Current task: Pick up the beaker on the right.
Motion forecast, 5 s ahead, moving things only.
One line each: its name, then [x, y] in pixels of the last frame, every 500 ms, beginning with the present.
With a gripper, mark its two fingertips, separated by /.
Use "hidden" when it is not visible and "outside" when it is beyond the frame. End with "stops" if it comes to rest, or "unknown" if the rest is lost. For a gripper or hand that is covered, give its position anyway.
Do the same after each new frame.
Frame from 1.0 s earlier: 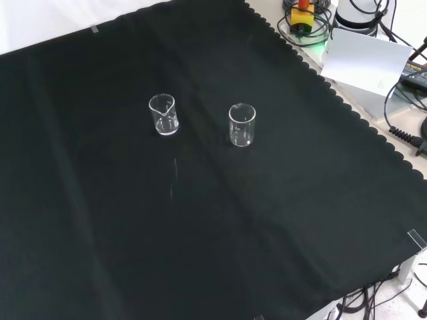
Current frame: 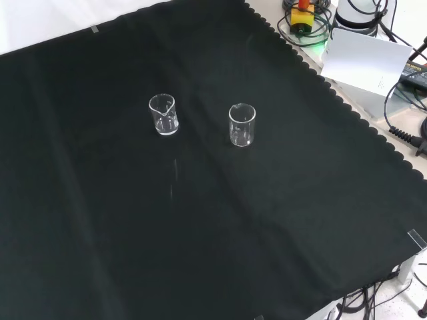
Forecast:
robot gripper: outside outside outside [136, 18]/[175, 23] [116, 22]/[162, 33] [111, 62]/[156, 68] [117, 82]/[162, 83] [129, 91]/[176, 88] [135, 95]/[182, 92] [135, 104]/[182, 100] [138, 113]/[183, 107]

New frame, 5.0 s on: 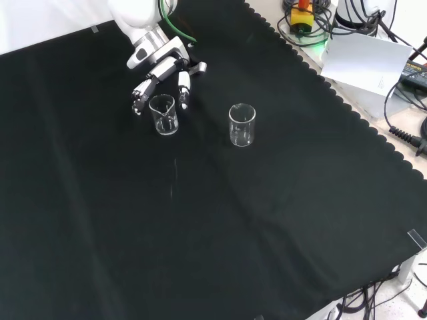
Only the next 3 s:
small glass beaker with spout: [164, 115] [164, 115] [163, 115] [163, 115] [162, 116] [161, 117] [161, 105]
robot gripper: [138, 113]/[183, 107] [139, 116]/[181, 110] [141, 118]/[180, 112] [143, 121]/[179, 114] [145, 123]/[179, 115] [147, 125]/[177, 117] [146, 111]/[177, 106]

